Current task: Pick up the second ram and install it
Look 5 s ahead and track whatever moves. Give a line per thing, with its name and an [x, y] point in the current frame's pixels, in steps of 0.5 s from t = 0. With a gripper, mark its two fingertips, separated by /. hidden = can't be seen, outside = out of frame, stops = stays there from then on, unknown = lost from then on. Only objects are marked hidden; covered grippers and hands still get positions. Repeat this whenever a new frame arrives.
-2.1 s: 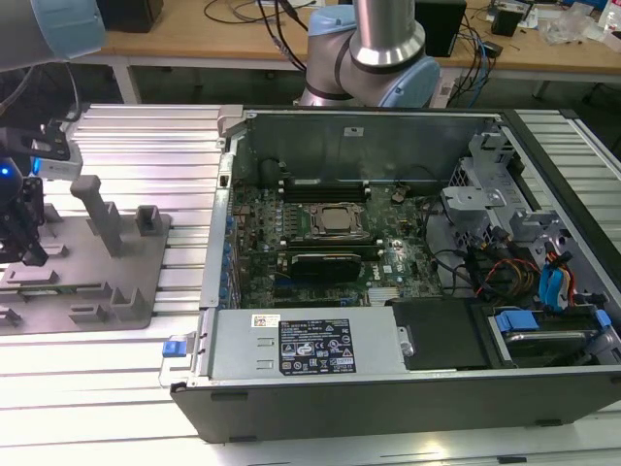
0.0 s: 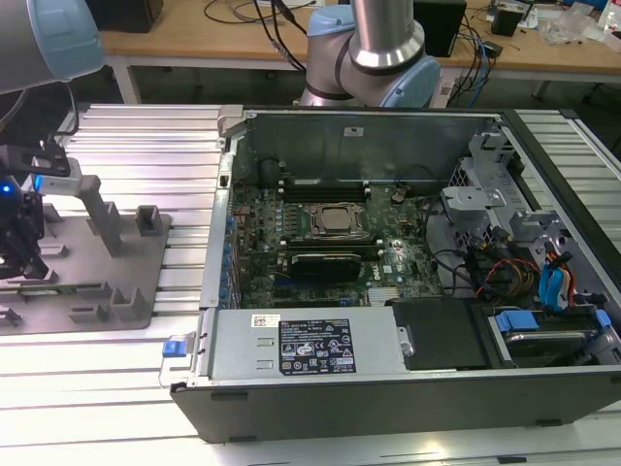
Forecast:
gripper: [35, 284]/[35, 284] [36, 286]/[36, 286] [36, 289]/[36, 289] [34, 291]/[34, 291] [35, 288]/[32, 295] [37, 286]/[32, 298] stops

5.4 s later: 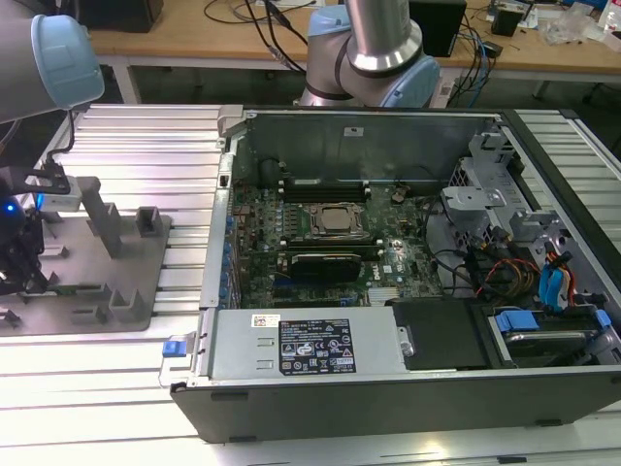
green RAM stick: [45, 292] [45, 292] [45, 292] [42, 288] [40, 285] [40, 285] [40, 285] [37, 282] [35, 278] stops
gripper: [36, 295]/[35, 299] [35, 297]/[35, 297] [35, 297]/[35, 297] [33, 294]/[33, 294] [30, 291]/[30, 291] [30, 291]/[30, 291] [30, 291]/[30, 291] [27, 288]/[27, 288] [23, 282]/[23, 282] stops

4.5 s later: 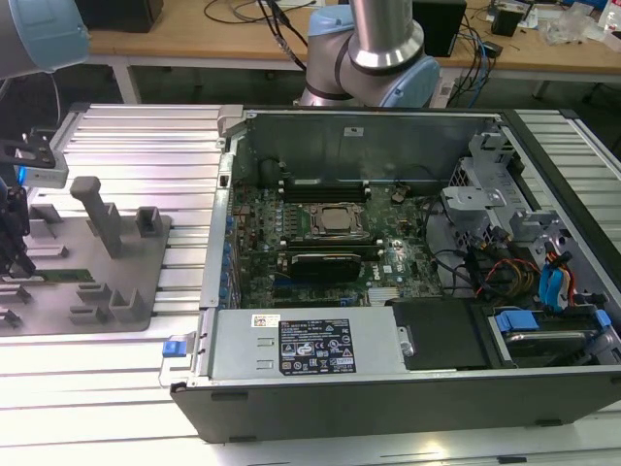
green RAM stick: [34, 277] [33, 276] [30, 273] [26, 268] [17, 258] [12, 252] [6, 244] [0, 235] [0, 224] [0, 213] [0, 202]
gripper: [22, 282]/[22, 282] [22, 282]/[22, 282] [20, 279]/[20, 279] [15, 273]/[15, 273] [7, 264]/[7, 264] [3, 259]/[3, 259] outside outside outside outside outside

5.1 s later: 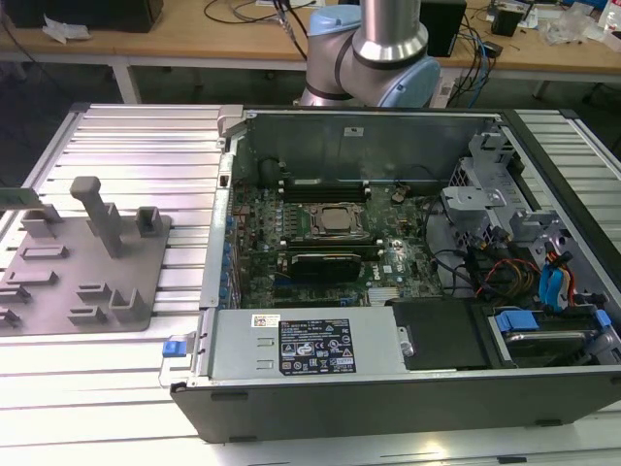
green RAM stick: [0, 200] [0, 183] [0, 166] [0, 149] [0, 145] stops

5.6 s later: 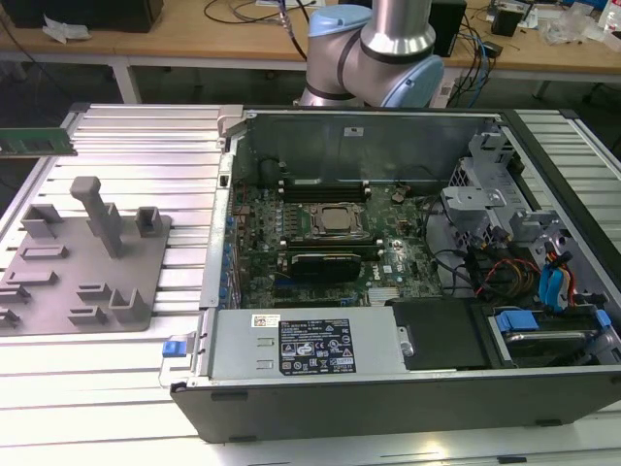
green RAM stick: [0, 143] [23, 143] [45, 144] [68, 145] [107, 154] [135, 161] [155, 166] [180, 169] [206, 172] [231, 175] [252, 177]
gripper: outside outside [18, 154]/[18, 154] [54, 155]/[54, 155] [92, 163]/[92, 163] [121, 171]/[121, 171] [142, 176]/[142, 176] [163, 179]/[163, 179] [186, 182]/[186, 182] [207, 185]/[207, 185] [236, 188]/[236, 188]

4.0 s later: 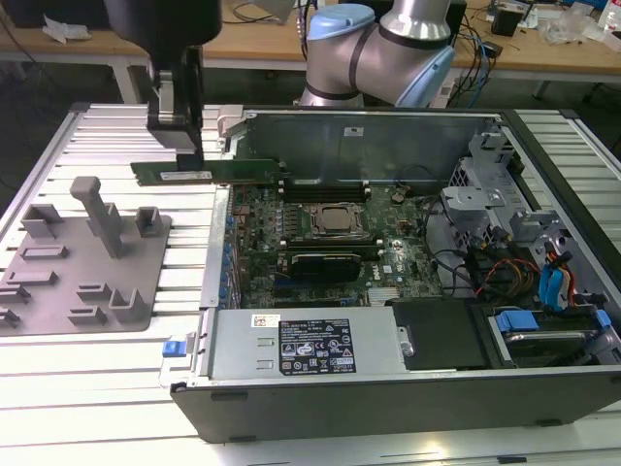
green RAM stick: [206, 172] [231, 175] [252, 177] [272, 179] [293, 184] [314, 189] [335, 195] [347, 198] [345, 198] [342, 198] [341, 206]
gripper: [186, 182]/[186, 182] [207, 185]/[207, 185] [236, 188]/[236, 188] [257, 190]/[257, 190] [292, 194]/[292, 194] [312, 199]/[312, 199] [331, 208]/[331, 208] [331, 210]/[331, 210] [330, 209]/[330, 209] [328, 208]/[328, 208] [327, 216]/[327, 216]

